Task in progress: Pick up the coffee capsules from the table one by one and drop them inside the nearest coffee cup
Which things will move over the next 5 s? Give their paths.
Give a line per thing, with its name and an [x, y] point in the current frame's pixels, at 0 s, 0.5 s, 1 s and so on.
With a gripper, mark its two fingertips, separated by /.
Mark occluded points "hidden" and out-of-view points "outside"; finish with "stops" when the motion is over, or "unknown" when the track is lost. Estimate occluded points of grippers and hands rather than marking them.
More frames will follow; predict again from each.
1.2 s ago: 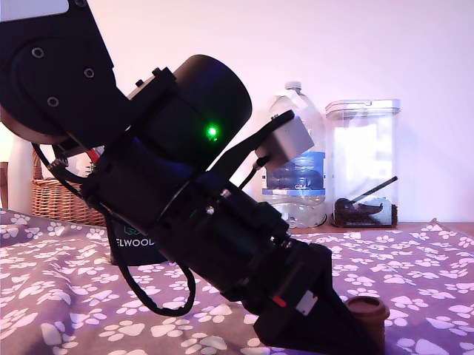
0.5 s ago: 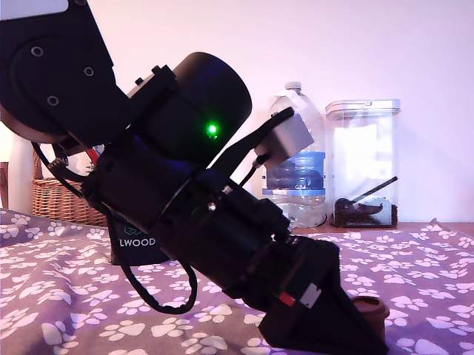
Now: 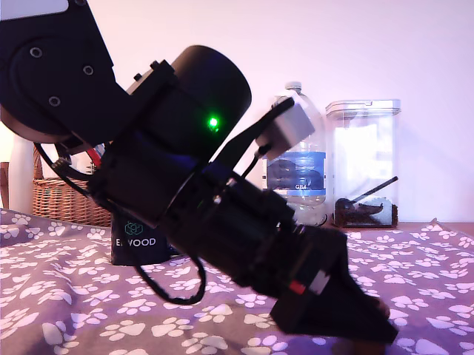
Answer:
brown coffee capsule: [367, 327] [367, 327] [365, 326] [363, 310] [360, 274] [326, 236] [245, 196] [165, 156] [120, 131] [130, 128] [136, 139]
black robot gripper: [396, 337]/[366, 309] [403, 329]/[373, 303] [392, 340]/[369, 319] [384, 331]/[366, 314] [379, 290]/[364, 277] [342, 249]/[330, 239] [259, 208]/[251, 200] [176, 167]/[171, 160] [130, 141]/[127, 135] [140, 138]/[136, 132] [145, 149]/[141, 143]

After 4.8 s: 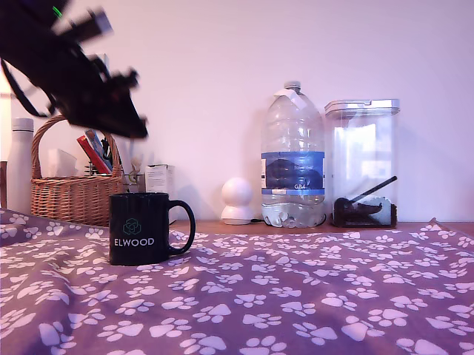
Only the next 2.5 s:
brown coffee capsule: [136, 126] [136, 158] [133, 165] hidden hidden hidden
black robot gripper: [146, 135]/[141, 130] [143, 169]/[140, 162] [141, 177]/[138, 169] [142, 170]/[137, 162] [143, 163]/[137, 156] [144, 157]/[136, 150]

